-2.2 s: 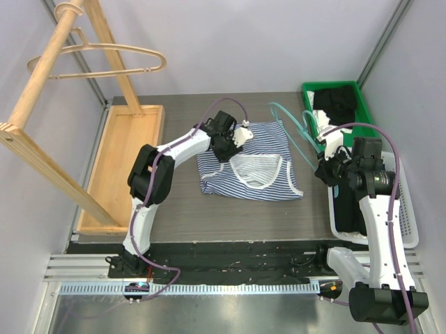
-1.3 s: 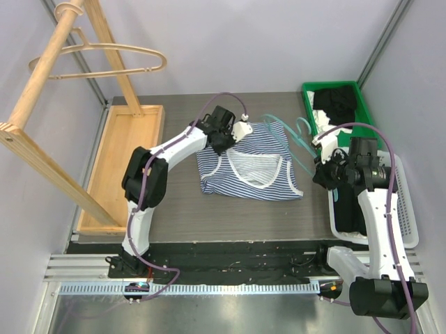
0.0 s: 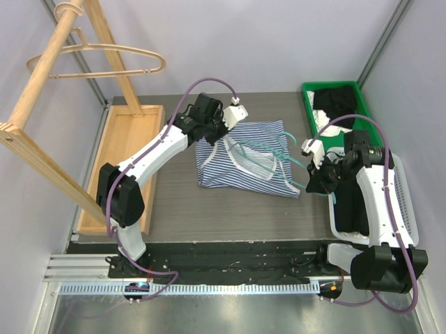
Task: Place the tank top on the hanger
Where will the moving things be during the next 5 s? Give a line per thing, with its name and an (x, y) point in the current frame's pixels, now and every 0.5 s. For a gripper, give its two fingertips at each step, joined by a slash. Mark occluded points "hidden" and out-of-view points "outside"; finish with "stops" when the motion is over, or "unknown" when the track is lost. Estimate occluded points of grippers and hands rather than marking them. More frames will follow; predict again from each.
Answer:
blue-and-white striped tank top: (246, 159) (246, 159) (246, 159) (246, 158) (245, 156) (244, 155) (244, 152) (243, 149) (241, 146) (237, 138) (234, 150)
teal plastic hanger: (282, 161) (280, 160) (277, 156) (272, 150) (264, 150) (254, 145) (244, 138) (238, 130) (238, 118) (243, 102) (235, 112)
robot's left gripper: (221, 136)/(221, 136) (222, 138)/(222, 138) (227, 142)/(227, 142) (226, 138)/(226, 138) (221, 135)/(221, 135) (223, 133)/(223, 133) (227, 129)/(227, 129) (226, 116)/(226, 117) (217, 103)/(229, 127) (191, 69)/(212, 102) (198, 76)/(215, 111)
robot's right gripper: (307, 189)/(308, 188) (308, 186)/(309, 185) (302, 185)/(303, 184) (293, 173)/(294, 172) (289, 181)/(289, 180) (278, 174)/(279, 173) (268, 164)/(268, 163) (260, 157)/(260, 156) (259, 143)/(260, 142) (269, 126)/(269, 124) (268, 129)/(268, 127)

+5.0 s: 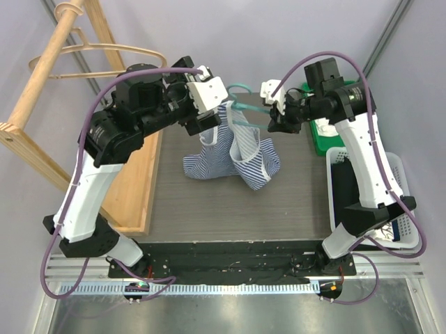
blue-and-white striped tank top: (234, 150) (231, 160) (231, 161) stops
teal plastic hanger: (235, 112) (231, 126) (229, 130) (227, 133) (225, 133) (224, 131) (228, 130) stops
robot's left gripper: (198, 76)/(215, 111) (212, 97)/(222, 131) (220, 119)/(223, 132) (221, 132)/(221, 135) (218, 129)/(219, 132) stops
robot's right gripper: (268, 129)/(268, 127) (264, 138)/(264, 137) (265, 141)/(265, 139) (267, 147)/(267, 144) (277, 133)/(289, 112) (302, 105)/(322, 96) (283, 123)/(290, 126) (253, 142)/(257, 140) (245, 147)/(249, 145) (242, 152)/(246, 150) (242, 153)/(245, 151)

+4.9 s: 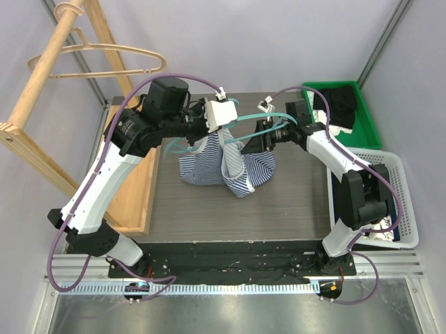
blue-and-white striped tank top: (228, 162) (228, 162) (228, 161) (228, 159) (228, 157) (229, 154) (230, 152) (227, 150) stops
teal plastic hanger: (229, 129) (229, 129) (227, 130) (223, 132) (219, 134) (216, 132) (217, 131) (216, 127) (217, 123) (215, 120) (215, 117)
robot's left gripper: (216, 126)/(217, 130) (216, 126)/(217, 130) (216, 128)/(217, 131) (213, 126)/(214, 130) (206, 129)/(207, 132) (200, 125)/(201, 128) (203, 126)/(204, 129) (206, 118)/(207, 121) (211, 115)/(212, 118) stops
robot's right gripper: (242, 152)/(245, 151) (242, 152)/(244, 152) (246, 149)/(246, 148) (261, 138)/(261, 138) (272, 124)/(272, 124) (276, 118)/(276, 118) (268, 109)/(268, 109) (256, 111)/(256, 111) (240, 118)/(240, 117) (236, 123)/(245, 111) (239, 120)/(247, 108)

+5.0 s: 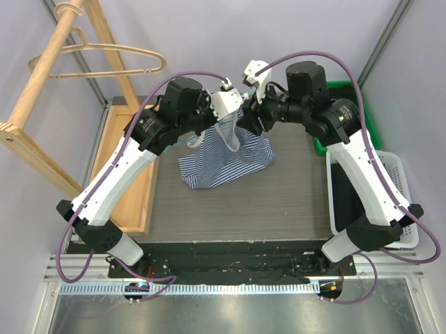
teal plastic hanger: (215, 118) (216, 112) (214, 111) (213, 110) (215, 111) (217, 112) (219, 111) (220, 111) (221, 109) stops
robot's left gripper: (211, 113)/(212, 116) (207, 107)/(209, 110) (202, 105)/(205, 107) (205, 108)/(208, 109) (214, 110)/(216, 111) (214, 110)/(216, 111) (214, 110)/(217, 111) (215, 109)/(217, 110) (215, 108)/(225, 114) (213, 105)/(233, 119) (210, 102)/(234, 120)
robot's right gripper: (238, 123)/(246, 110) (260, 93)/(271, 85) (239, 117)/(248, 113) (225, 121)/(230, 122) (216, 122)/(221, 124) (220, 118)/(226, 120) (219, 116)/(222, 117) (220, 115)/(221, 116) (219, 113)/(221, 114) stops

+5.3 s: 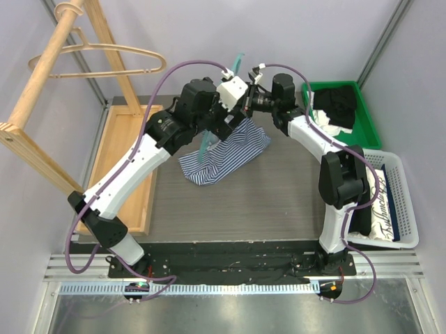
blue-and-white striped tank top: (224, 142) (227, 142) (228, 145) (228, 150) (229, 155) (229, 155) stops
teal plastic hanger: (220, 108) (227, 107) (234, 117) (241, 129) (243, 140) (242, 143) (238, 146) (233, 150) (231, 155) (231, 158) (230, 159)
robot's left gripper: (210, 102)/(231, 123) (214, 114)/(227, 141) (196, 105)/(201, 140) (201, 109)/(196, 141) (219, 104)/(209, 136) (241, 123)/(221, 144) (237, 142)/(222, 152) (223, 155)/(216, 159) (219, 154)/(216, 155) stops
robot's right gripper: (220, 109)/(221, 110) (228, 107)/(228, 108) (235, 114)/(236, 115) (242, 137)/(242, 138) (245, 146)/(246, 146) (243, 149)/(244, 149) (241, 151)/(242, 151) (240, 154)/(240, 154) (237, 159)/(238, 159) (237, 158)/(239, 158) (247, 148)/(256, 144)

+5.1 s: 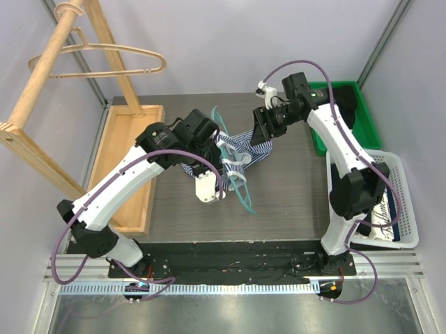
blue-and-white striped tank top: (227, 159) (226, 158) (230, 158) (236, 153) (240, 143) (237, 137) (237, 143) (238, 154) (238, 160) (239, 164) (239, 166)
teal plastic hanger: (230, 159) (241, 147) (249, 138) (248, 126) (241, 111) (243, 98) (248, 104) (250, 129) (254, 140) (255, 145) (254, 146)
robot's left gripper: (219, 154)/(218, 155) (233, 133)/(232, 135) (236, 130)/(235, 132) (245, 115)/(237, 131) (200, 72)/(206, 110) (144, 99)/(159, 132) (134, 101)/(155, 131) (187, 90)/(196, 125) (206, 109)/(207, 142) (216, 116)/(214, 148) (229, 131)/(227, 147)
robot's right gripper: (250, 145)/(260, 140) (246, 150)/(256, 134) (249, 148)/(256, 140) (255, 142)/(256, 141) (251, 118)/(252, 116) (260, 96)/(261, 95) (251, 102)/(251, 102) (260, 140)/(260, 138) (263, 149)/(263, 147) (264, 154)/(264, 153) (262, 155)/(262, 154)

